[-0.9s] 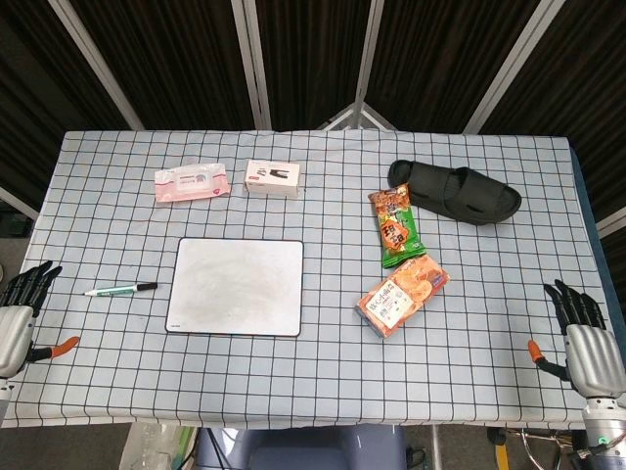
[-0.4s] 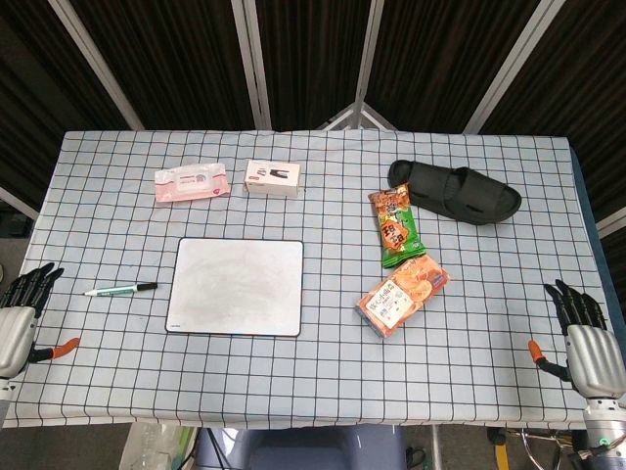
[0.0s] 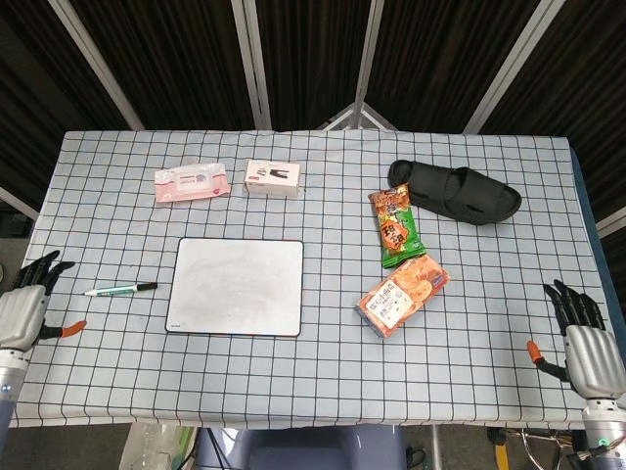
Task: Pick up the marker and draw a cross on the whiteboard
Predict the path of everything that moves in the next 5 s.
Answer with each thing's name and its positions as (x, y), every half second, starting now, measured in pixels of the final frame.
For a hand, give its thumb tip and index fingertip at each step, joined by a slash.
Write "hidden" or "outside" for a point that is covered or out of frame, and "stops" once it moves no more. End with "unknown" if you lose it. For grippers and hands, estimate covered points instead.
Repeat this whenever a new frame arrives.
white and green marker with black cap: (121, 290) (121, 290) (121, 290) (123, 288) (123, 291) (146, 259) (210, 256) (248, 262) (260, 271) (261, 273) (234, 258)
left robot hand: (85, 323)/(74, 263) (116, 302)/(113, 277) (129, 293)/(127, 278) (135, 293)/(135, 279) (137, 295)/(138, 286) (164, 261)/(163, 254) (219, 258)/(218, 249) (253, 264)/(252, 254) (266, 272)/(265, 262) (267, 274)/(266, 264) (242, 258)/(240, 250)

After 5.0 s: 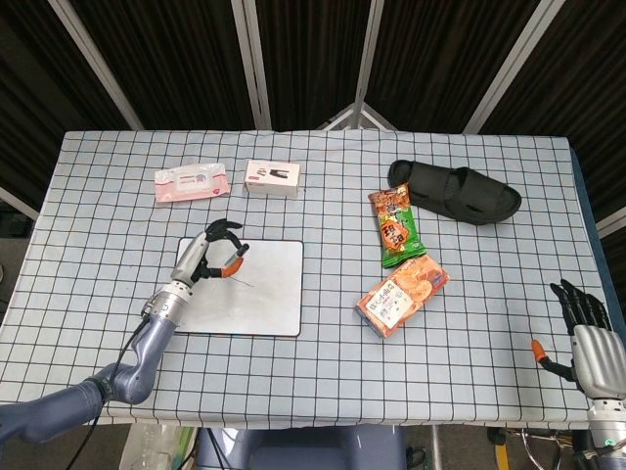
white and green marker with black cap: (234, 258) (233, 254) (244, 266) (245, 268) (242, 272) (230, 277) (199, 274) (170, 280) (156, 293) stops
left robot hand: (242, 258)/(240, 250) (240, 253)/(238, 243) (250, 267)/(248, 258) (252, 268)/(250, 258) (249, 273)/(248, 263) (237, 278)/(236, 268) (212, 279)/(213, 268) (185, 287)/(188, 276) (170, 301)/(172, 286) (167, 305)/(169, 267) (142, 306)/(138, 239)

